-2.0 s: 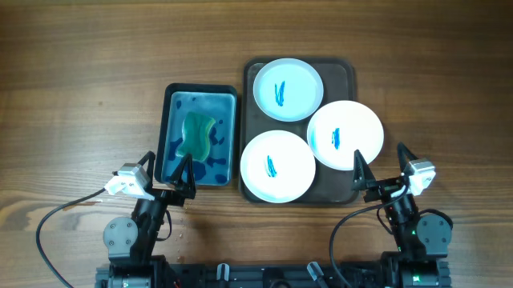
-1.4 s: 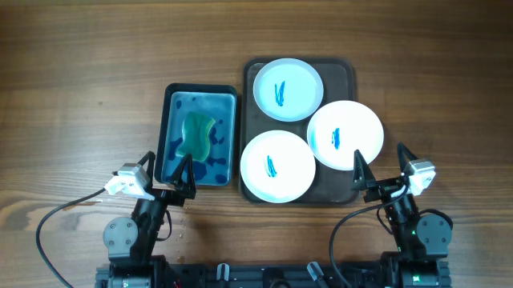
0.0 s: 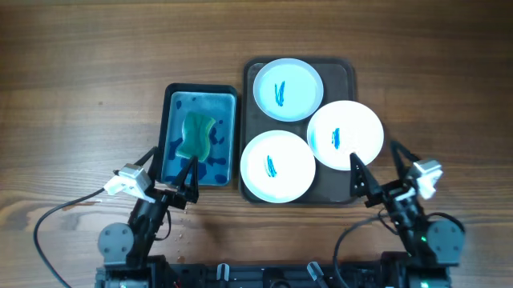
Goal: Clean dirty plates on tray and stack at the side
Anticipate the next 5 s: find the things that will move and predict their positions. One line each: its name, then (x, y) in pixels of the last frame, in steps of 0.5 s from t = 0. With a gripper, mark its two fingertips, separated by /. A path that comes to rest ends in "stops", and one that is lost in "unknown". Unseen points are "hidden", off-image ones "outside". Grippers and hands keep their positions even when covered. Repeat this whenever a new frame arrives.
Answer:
green sponge: (196, 136) (196, 136) (196, 136) (197, 137) (199, 138) (195, 146) (192, 149) (195, 148) (195, 151) (198, 141) (228, 133)
robot's left gripper: (158, 147)/(193, 156) (158, 145)/(193, 138) (169, 150)/(200, 134) (178, 151)/(207, 141) (197, 145)/(199, 144) (189, 129)/(208, 122) (190, 135)/(205, 131) (186, 143)/(207, 137) (195, 150)/(195, 150) (195, 134)/(195, 134) (222, 137)/(223, 137)
robot's right gripper: (354, 154)/(391, 141) (355, 115)/(393, 110) (334, 114)/(361, 117) (308, 158)/(336, 156) (312, 170)/(337, 169) (312, 177)/(337, 177) (312, 177)/(336, 178) (312, 177)/(339, 179) (312, 180)/(335, 182) (305, 175)/(321, 175) (313, 161)/(313, 161)

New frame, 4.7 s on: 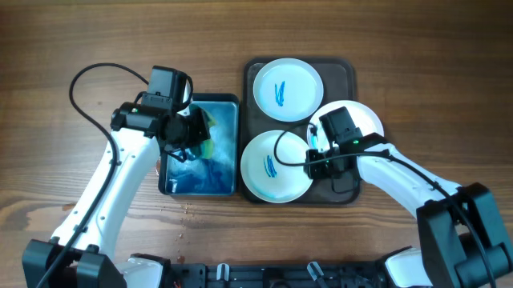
green sponge: (200, 134) (247, 133) (285, 162) (267, 154) (274, 158) (284, 164) (287, 157) (296, 160) (281, 160) (253, 155) (203, 151)
white plate 1: (277, 166) (278, 163) (283, 158) (285, 155) (285, 154) (285, 153) (286, 154) (287, 154) (286, 154) stops
white plate 2: (345, 135) (348, 132) (353, 128) (355, 126) stops
robot's left gripper: (202, 134)/(202, 134) (245, 133)/(245, 133) (291, 159)/(291, 159) (261, 152)/(261, 151) (299, 146)/(299, 145) (283, 165)/(283, 165) (284, 147)/(284, 147) (300, 156)/(301, 156) (262, 158)/(263, 158) (251, 147)/(251, 147) (192, 157)/(192, 156)
robot's right gripper: (306, 169)/(314, 169) (313, 160)/(314, 160) (318, 159)/(319, 159) (320, 158)/(320, 159) (320, 159)/(320, 159) stops

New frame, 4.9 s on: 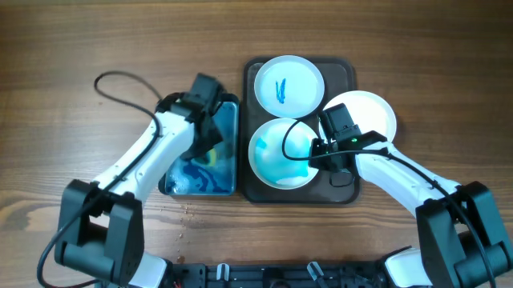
green sponge: (205, 149) (197, 158) stops
white plate 1: (285, 154) (284, 142) (253, 126) (215, 110) (213, 98) (215, 96) (213, 102) (215, 101) (216, 94) (221, 88) (247, 95)
robot's left gripper: (199, 147)/(199, 147) (167, 161)/(199, 139) (155, 147)/(187, 121) (133, 146)/(163, 118) (133, 154)/(163, 125) stops
robot's right gripper: (320, 159)/(320, 159) (324, 141)/(324, 141) (277, 116)/(278, 116) (256, 99)/(257, 99) (250, 94)/(250, 94) (246, 89)/(246, 89) (235, 94)/(235, 93) (237, 93)/(237, 93) (237, 90)/(237, 89) (237, 79)/(237, 79) (273, 100)/(274, 99)

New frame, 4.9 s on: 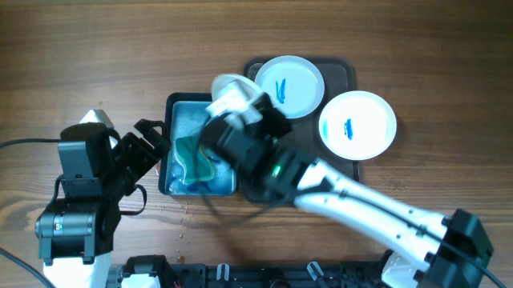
white plate 1: (239, 100) (280, 76) (436, 92) (439, 132) (411, 137) stops
white plate 2: (358, 125) (358, 125) (358, 125) (354, 126) (341, 133) (341, 132) (341, 129) (337, 131) (305, 155) (297, 161) (297, 161)
robot's left gripper: (133, 154)/(163, 126) (133, 154)/(163, 126) (133, 154)/(163, 126) (133, 154)/(163, 126) (133, 154)/(163, 126) (133, 154)/(163, 126) (133, 154)/(163, 126) (133, 154)/(163, 126) (133, 154)/(163, 126) (159, 156)/(190, 132) (190, 171)/(210, 160)
robot's right gripper: (268, 97)/(268, 97) (336, 73)/(336, 73) (486, 124)/(486, 124) (467, 154)/(467, 154) (434, 157)/(439, 162) (382, 115)/(402, 124) (374, 132)/(379, 134) (378, 142)/(378, 142) (332, 165)/(332, 165) (334, 154)/(342, 155) (337, 153)/(345, 153)

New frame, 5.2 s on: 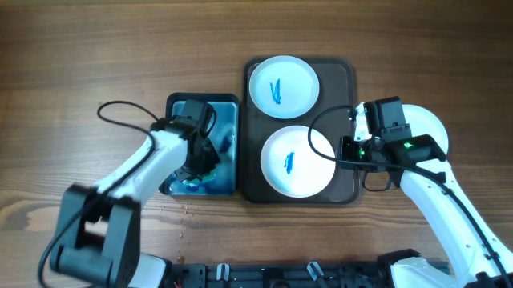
green sponge: (199, 165) (198, 165) (198, 166) (196, 169) (195, 164) (216, 141) (263, 134) (290, 161) (279, 160) (298, 159) (294, 159)
robot's left gripper: (201, 170)/(205, 169) (189, 163)/(210, 154) (190, 155)/(191, 154) (179, 156)/(203, 147) (193, 170)/(193, 170) (208, 120)/(208, 120) (270, 126)/(270, 126) (298, 161)/(298, 161) (270, 157)/(270, 157) (314, 157)/(314, 157) (291, 164)/(291, 164)
robot's right gripper: (337, 153)/(345, 154) (337, 154)/(345, 155) (337, 154)/(345, 155) (337, 154)/(344, 155) (337, 153)/(346, 155) (333, 157)/(345, 160) (328, 166)/(328, 166) stops

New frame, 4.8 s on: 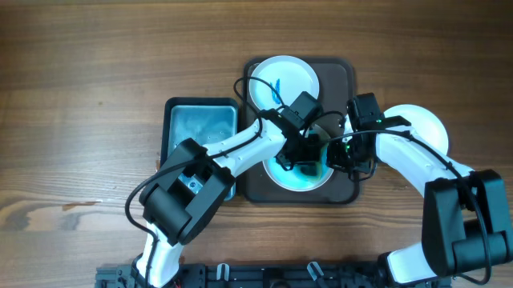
green sponge: (309, 159) (273, 158) (302, 155) (298, 166) (264, 158) (207, 146) (192, 172) stops
white plate 2: (298, 157) (294, 158) (297, 154) (297, 156) (294, 155) (293, 154) (300, 149) (231, 125) (204, 111) (213, 98) (220, 98)
robot's left gripper: (312, 163)/(312, 163) (269, 156)/(270, 156) (308, 155)/(308, 155) (295, 171)/(295, 171) (262, 151)/(262, 151) (201, 141)/(201, 141) (170, 167)/(201, 150) (133, 150)/(169, 122) (125, 157)/(161, 128) stops
robot's right gripper: (332, 165)/(332, 165) (328, 165)/(329, 166) (331, 165)/(331, 165) (330, 165)/(331, 165) (328, 165)/(328, 165) (328, 160)/(328, 160) (336, 146)/(336, 146) (266, 114)/(266, 114) (242, 101)/(243, 101) (242, 98)/(243, 97) (243, 97)/(244, 97)

